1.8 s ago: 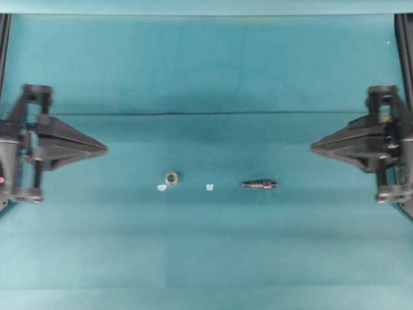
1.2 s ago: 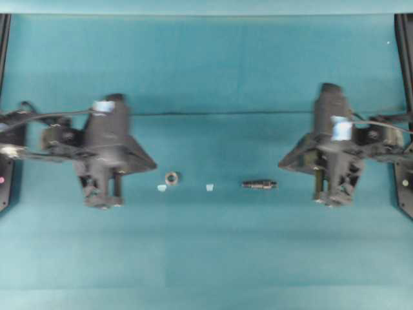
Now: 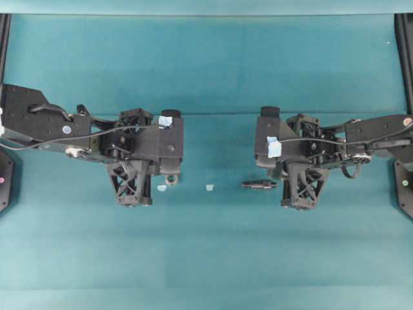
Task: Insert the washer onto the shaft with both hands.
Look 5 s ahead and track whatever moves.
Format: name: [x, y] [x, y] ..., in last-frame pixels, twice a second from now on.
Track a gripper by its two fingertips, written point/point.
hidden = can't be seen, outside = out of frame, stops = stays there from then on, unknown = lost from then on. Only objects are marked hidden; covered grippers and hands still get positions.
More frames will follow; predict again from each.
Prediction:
robot's left gripper: [170, 168]/[170, 169] [168, 153]/[167, 188] [172, 159]/[171, 192] [174, 161]/[174, 193] [176, 162]/[175, 194] [175, 162]/[175, 194] [175, 162]/[175, 194] [175, 162]/[175, 194] [175, 166]/[175, 192] [175, 174]/[175, 189] [176, 174]/[175, 189]
robot's right gripper: [268, 173]/[269, 170] [268, 190]/[270, 152] [267, 193]/[268, 157] [264, 200]/[265, 164] [265, 200]/[265, 165] [265, 201]/[266, 166] [263, 202]/[264, 167] [264, 200]/[265, 166] [266, 196]/[267, 169] [267, 183]/[267, 174] [266, 181]/[267, 175]

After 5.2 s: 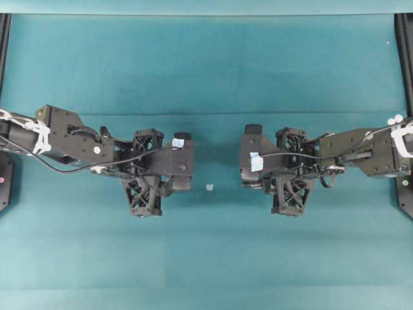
metal washer: [171, 178] [171, 178] [171, 178] [169, 176] [172, 179] [178, 183] [185, 184] [192, 185] [205, 187] [209, 188] [214, 189]
dark metal shaft: [259, 184] [258, 183] [257, 183] [251, 184] [249, 184] [250, 186] [245, 189] [241, 191] [233, 191] [229, 191] [225, 191]
robot's left gripper: [175, 174]/[175, 189] [176, 174]/[175, 189] [175, 174]/[175, 189] [177, 169]/[177, 184] [171, 171]/[170, 188] [182, 169]/[181, 186] [186, 174]/[185, 191] [192, 175]/[192, 191] [206, 178]/[206, 195] [209, 179]/[209, 196] [215, 180]/[215, 197]
robot's right gripper: [267, 182]/[267, 178] [266, 184]/[266, 180] [265, 185]/[265, 181] [256, 184]/[256, 180] [255, 186]/[255, 182] [260, 190]/[260, 185] [249, 195]/[249, 190] [246, 195]/[246, 191] [239, 195]/[239, 190] [234, 195]/[234, 190] [231, 194]/[231, 190]

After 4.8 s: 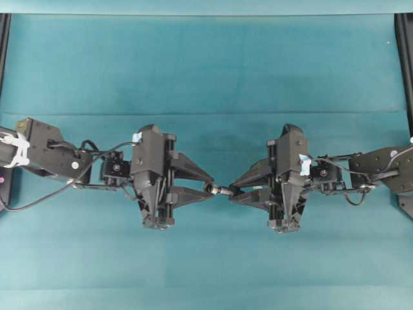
metal washer: [212, 189] [217, 190] [220, 191] [223, 191] stops
robot's left gripper: [212, 179]/[212, 196] [216, 181]/[216, 197] [220, 181]/[220, 197] [224, 182]/[224, 198] [226, 182]/[226, 199] [227, 171]/[227, 210] [226, 169]/[227, 210] [197, 167]/[197, 208] [170, 165]/[168, 206] stops

